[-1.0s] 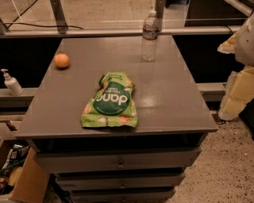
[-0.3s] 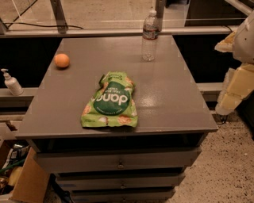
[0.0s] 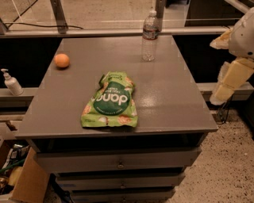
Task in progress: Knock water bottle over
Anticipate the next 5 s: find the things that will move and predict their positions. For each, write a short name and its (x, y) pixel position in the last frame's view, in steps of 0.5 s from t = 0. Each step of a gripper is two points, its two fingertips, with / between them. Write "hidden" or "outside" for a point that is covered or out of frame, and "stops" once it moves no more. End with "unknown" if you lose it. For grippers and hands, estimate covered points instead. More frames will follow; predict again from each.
clear plastic water bottle: (150, 37) (150, 37) (150, 37) (150, 37) (150, 37) (150, 37) (150, 37) (150, 37) (150, 37) (145, 38) (134, 43)
robot gripper: (215, 101)/(211, 45) (206, 83)/(205, 34) (196, 66)/(201, 22) (195, 66)/(200, 22) (185, 64)/(196, 25) (167, 63)/(186, 31) (157, 56)/(176, 30) (150, 47)/(168, 24) (142, 41)/(160, 19) (137, 42)/(149, 17) (135, 46)/(144, 21)

